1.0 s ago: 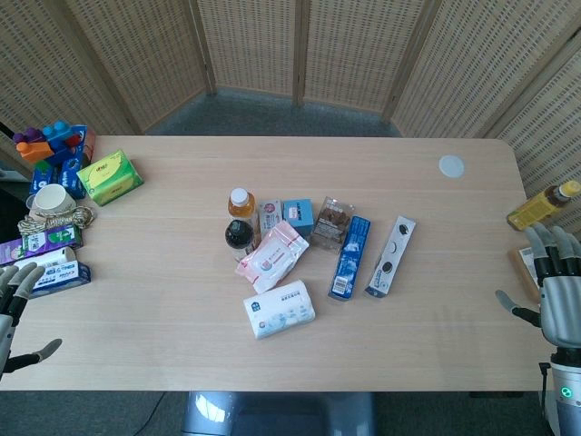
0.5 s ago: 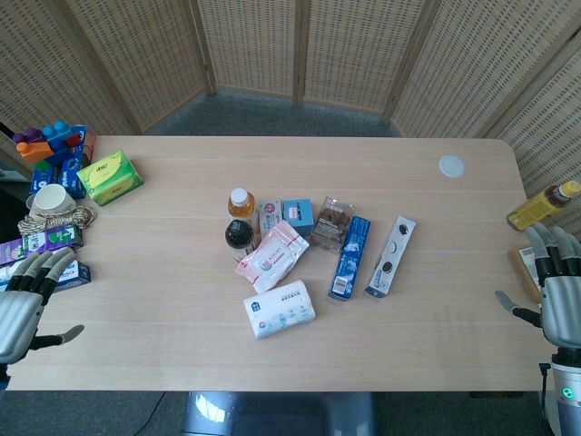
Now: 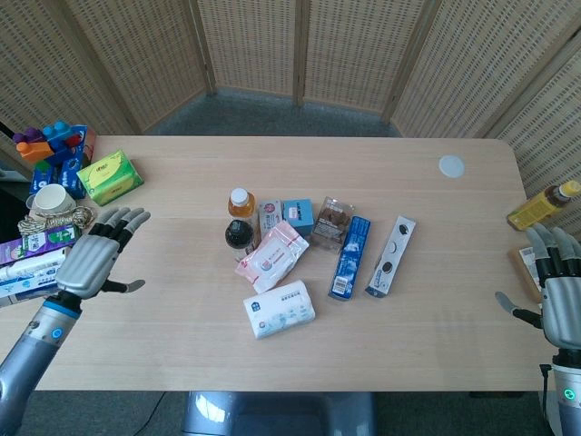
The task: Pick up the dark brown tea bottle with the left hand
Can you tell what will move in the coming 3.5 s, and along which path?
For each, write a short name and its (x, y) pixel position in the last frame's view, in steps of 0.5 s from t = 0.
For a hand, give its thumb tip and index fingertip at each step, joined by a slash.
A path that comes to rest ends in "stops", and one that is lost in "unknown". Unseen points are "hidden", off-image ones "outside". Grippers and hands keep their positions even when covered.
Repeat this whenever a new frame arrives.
dark brown tea bottle with black cap: (241, 241) (241, 241) (241, 241) (242, 242) (240, 243) (239, 243) (246, 229) (251, 218)
left robot hand: (143, 282)/(149, 213) (196, 274)/(209, 210) (227, 269)/(244, 209) (242, 265)/(259, 208) (239, 261)/(252, 213) (237, 256)/(245, 220) (243, 242)/(250, 209) (248, 233)/(254, 200)
right robot hand: (497, 293)/(527, 228) (498, 292)/(530, 228) (499, 292)/(532, 227) (503, 290)/(538, 226) stops

